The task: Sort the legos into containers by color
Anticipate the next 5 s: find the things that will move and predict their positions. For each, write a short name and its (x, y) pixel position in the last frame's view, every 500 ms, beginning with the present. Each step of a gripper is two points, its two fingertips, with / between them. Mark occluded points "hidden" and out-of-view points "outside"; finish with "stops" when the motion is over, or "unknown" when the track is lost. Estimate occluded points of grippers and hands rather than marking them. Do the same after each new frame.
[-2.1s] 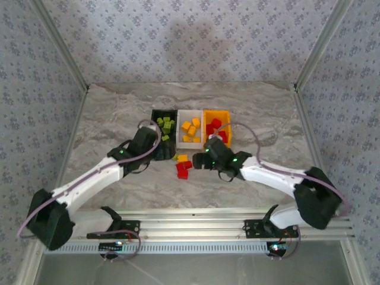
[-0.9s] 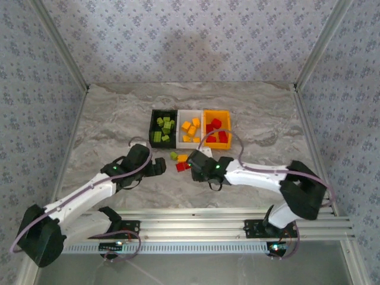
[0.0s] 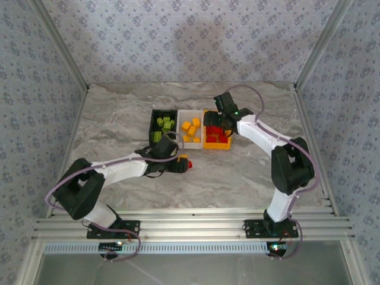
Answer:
red lego brick: (188, 164) (191, 163) (197, 158) (198, 158) (198, 158) (198, 158) (198, 158) (198, 158) (198, 158) hidden hidden
robot's left gripper: (167, 163)/(184, 165) (180, 164)/(189, 166) (179, 177)/(190, 180) (146, 163)/(167, 163) (137, 166)/(159, 164) (142, 165)/(164, 164) (148, 162)/(169, 162) stops
robot's right gripper: (209, 120)/(226, 122) (215, 125)/(233, 128) (208, 142)/(226, 143) (183, 183)/(200, 175) (185, 181)/(193, 177) (201, 150)/(208, 149) (208, 120)/(225, 122) (197, 150)/(213, 151) (194, 153)/(207, 154) (207, 160)/(213, 160) (212, 124)/(220, 125)

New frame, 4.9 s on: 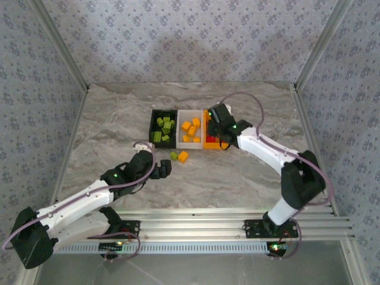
orange lego brick: (183, 157) (183, 157) (183, 157) (184, 158) (191, 164) (199, 169) hidden (193, 129) (195, 132) stops
robot's left gripper: (146, 163)/(167, 163) (148, 163)/(168, 162) (143, 156)/(162, 151) (140, 161)/(159, 156) (140, 161)/(159, 156) (141, 161)/(161, 157) (142, 162)/(161, 158) (147, 160)/(167, 157) (157, 161)/(175, 160) (165, 157)/(179, 156) (170, 157)/(177, 157)
robot's right gripper: (212, 127)/(219, 128) (201, 124)/(217, 125) (182, 151)/(198, 154) (180, 153)/(194, 155) (193, 161)/(199, 163) (196, 165)/(211, 166) (201, 169)/(210, 169) (194, 133)/(202, 133) (185, 119)/(201, 119) (196, 125)/(212, 125) (204, 130)/(220, 132)

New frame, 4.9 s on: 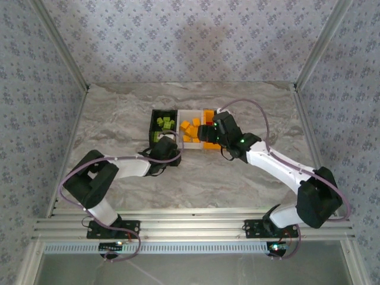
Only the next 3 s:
robot's left gripper: (171, 155)/(178, 155) (161, 137)/(168, 136) (156, 124)/(172, 121) (139, 113)/(161, 110) (103, 126)/(124, 122) (104, 140)/(125, 138) (105, 138)/(125, 135)
robot's right gripper: (202, 130)/(218, 131) (212, 133)/(228, 136) (217, 133)/(235, 138) (227, 130)/(248, 136) (243, 132)/(264, 140) (248, 134)/(269, 141) (262, 129)/(285, 136)

